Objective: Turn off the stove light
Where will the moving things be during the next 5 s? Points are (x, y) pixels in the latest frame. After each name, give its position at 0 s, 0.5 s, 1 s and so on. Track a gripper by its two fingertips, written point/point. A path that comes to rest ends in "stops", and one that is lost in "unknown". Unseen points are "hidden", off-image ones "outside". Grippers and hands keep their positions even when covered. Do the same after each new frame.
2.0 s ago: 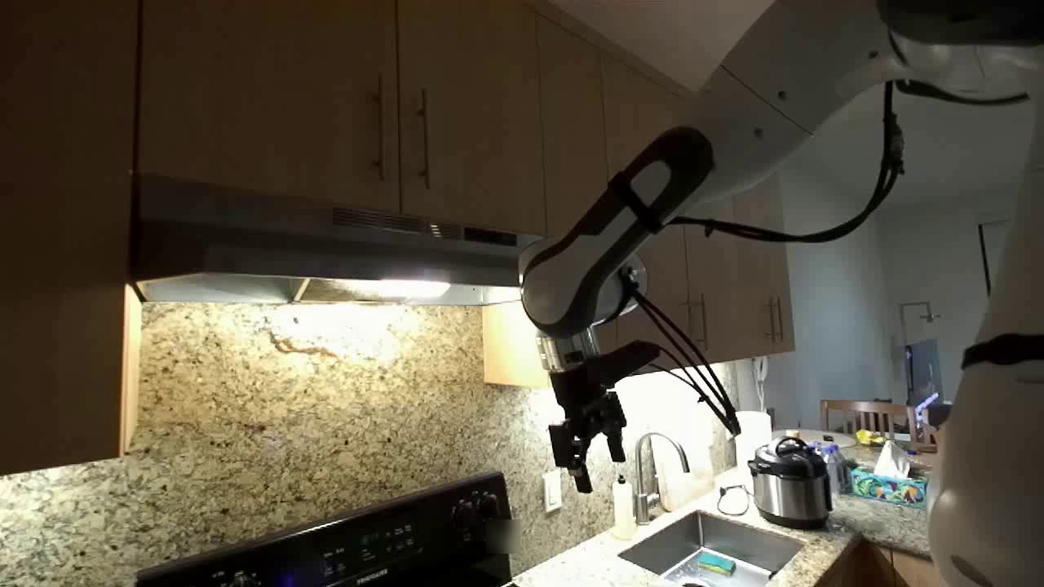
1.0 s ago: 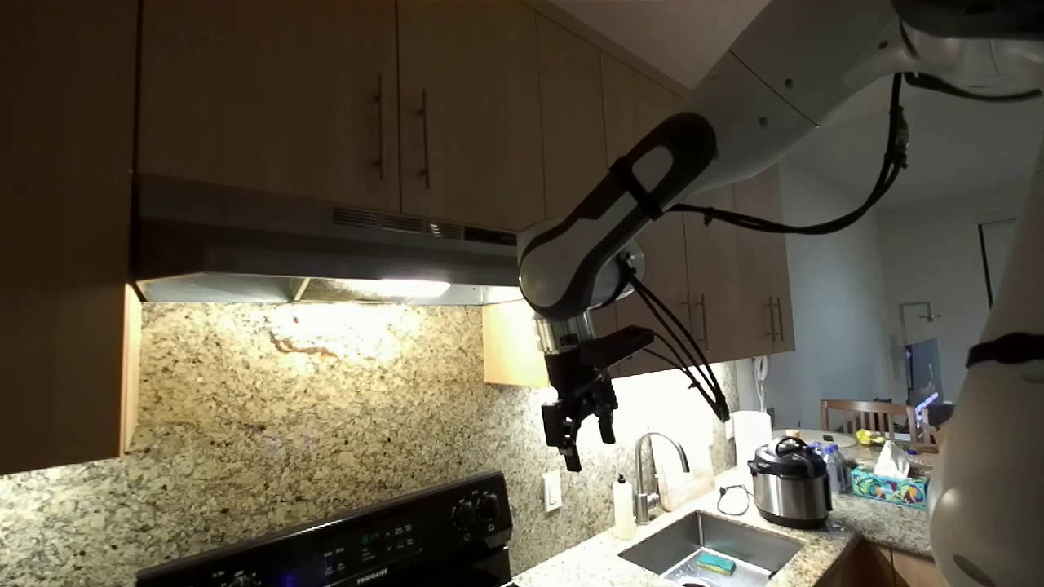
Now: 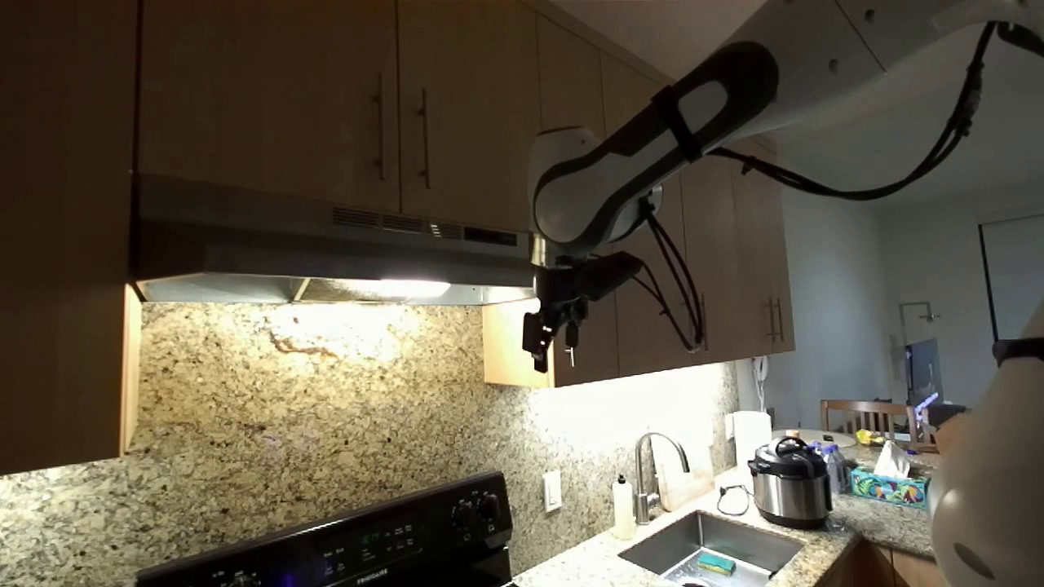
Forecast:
gripper: (571, 348)/(542, 371) (568, 304)/(540, 326) (545, 256)/(517, 277) (522, 231)/(492, 250) (515, 231)/(485, 250) (512, 232)/(477, 240) (508, 226)/(473, 231) (502, 220)/(467, 225) (500, 220)/(465, 225) (503, 224)/(468, 227) (499, 234)/(465, 234)

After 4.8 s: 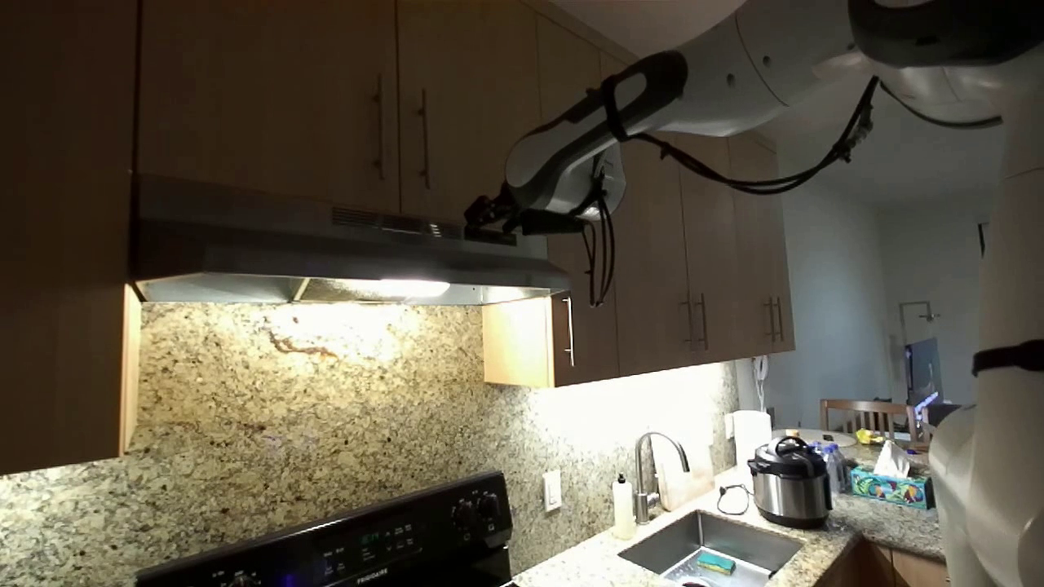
gripper: (503, 232)/(468, 233) (502, 234)/(469, 234) (501, 238)/(470, 238) (500, 239)/(471, 238) (495, 243)/(467, 242) (493, 244)/(465, 243) (493, 240)/(466, 239) (495, 233)/(468, 233) (500, 232)/(473, 233) (511, 235)/(482, 236) (523, 247)/(493, 249)

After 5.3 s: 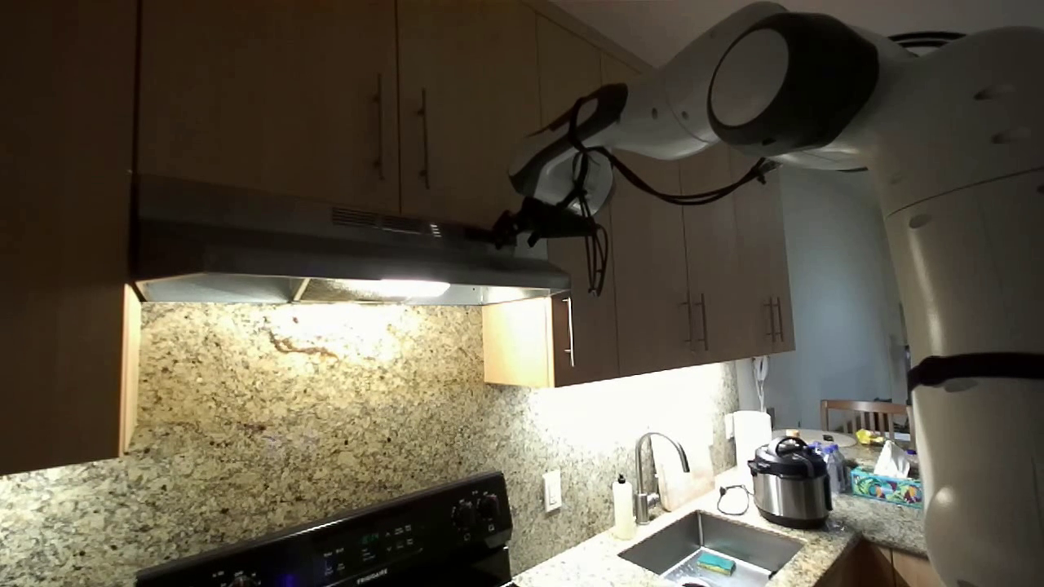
gripper: (528, 245)/(498, 247) (529, 240)/(499, 242) (528, 240)/(498, 242) (526, 237)/(495, 239) (524, 240)/(494, 242) (545, 240)/(515, 244) (541, 243)/(511, 247) (520, 229)/(490, 231) (524, 225)/(495, 224) (547, 244)/(520, 243) (560, 279)/(531, 277)

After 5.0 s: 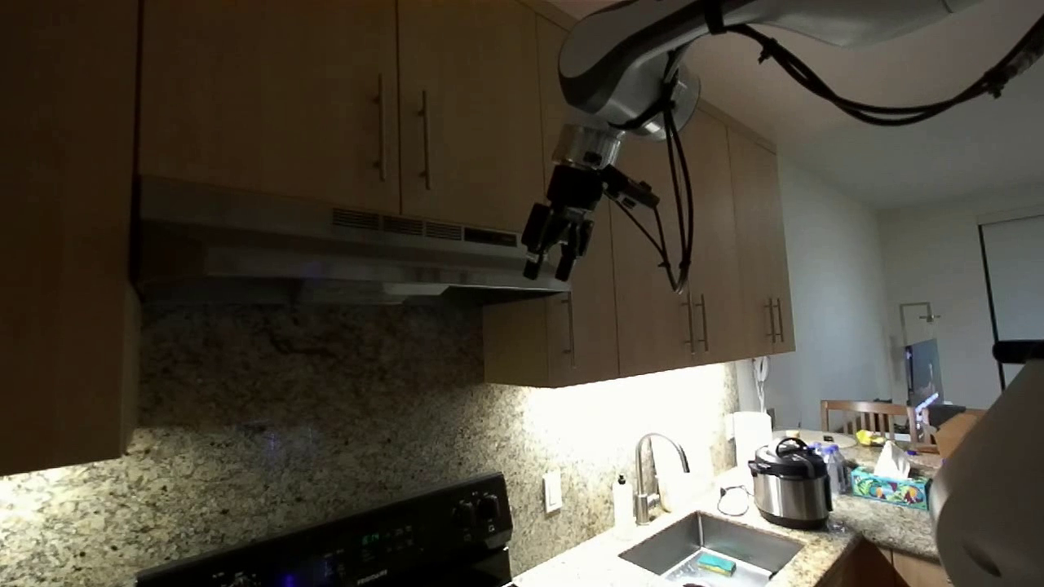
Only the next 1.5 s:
gripper: (560, 279)/(531, 277) (577, 318)/(543, 323) (603, 376)/(565, 386) (616, 398)/(574, 409)

